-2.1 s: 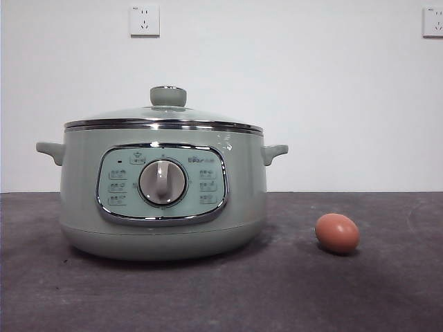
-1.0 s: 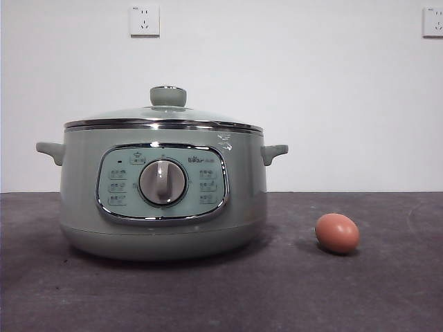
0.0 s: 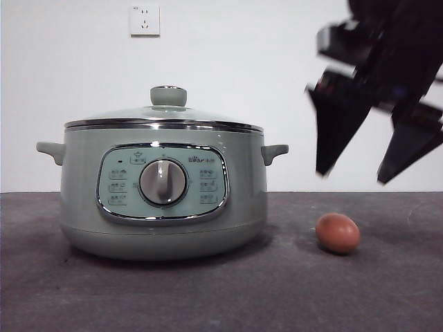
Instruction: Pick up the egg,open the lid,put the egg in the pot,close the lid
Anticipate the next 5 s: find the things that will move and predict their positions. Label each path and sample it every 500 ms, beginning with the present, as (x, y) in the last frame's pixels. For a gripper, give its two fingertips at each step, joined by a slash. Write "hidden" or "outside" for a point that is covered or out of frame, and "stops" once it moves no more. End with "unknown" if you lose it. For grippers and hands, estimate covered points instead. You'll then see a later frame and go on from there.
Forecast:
brown egg: (337, 233) (337, 233) (344, 232) (374, 125) (409, 22) (424, 8) (424, 8) (424, 8) (377, 19) (281, 41) hidden
glass pot lid with knob: (164, 115) (164, 115) (164, 115) (164, 115) (164, 115) (164, 115) (164, 115) (157, 101) (147, 81) hidden hidden
left gripper: outside outside outside outside (84, 39)/(128, 29) (144, 96)/(188, 84) (149, 106)/(189, 103) (145, 86)/(183, 86) (135, 57)/(174, 59) outside outside
right gripper: (321, 174)/(381, 183) (314, 240)/(369, 238) (323, 239)/(360, 233) (350, 129)/(391, 128) (384, 21)/(427, 25) (403, 5)/(442, 10) (404, 5)/(442, 10) (404, 5)/(442, 10) (355, 15)/(394, 23) (242, 57)/(277, 68) (160, 157)/(193, 161)

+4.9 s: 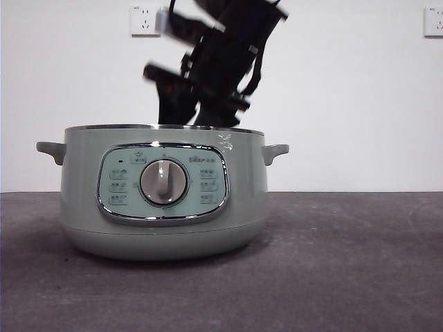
glass pot lid with knob: hidden hidden hidden (96, 3) (141, 71) (159, 103) (163, 110) (162, 114) stops
left gripper: outside outside outside outside (132, 43)/(170, 46) (150, 84)/(188, 87) (152, 99)/(189, 100) (150, 103)/(187, 104) (147, 107)/(189, 102) (124, 44)/(172, 18) outside
right gripper: (163, 148)/(195, 152) (151, 190)/(186, 194) (144, 192)/(190, 197) outside outside outside outside outside outside outside outside

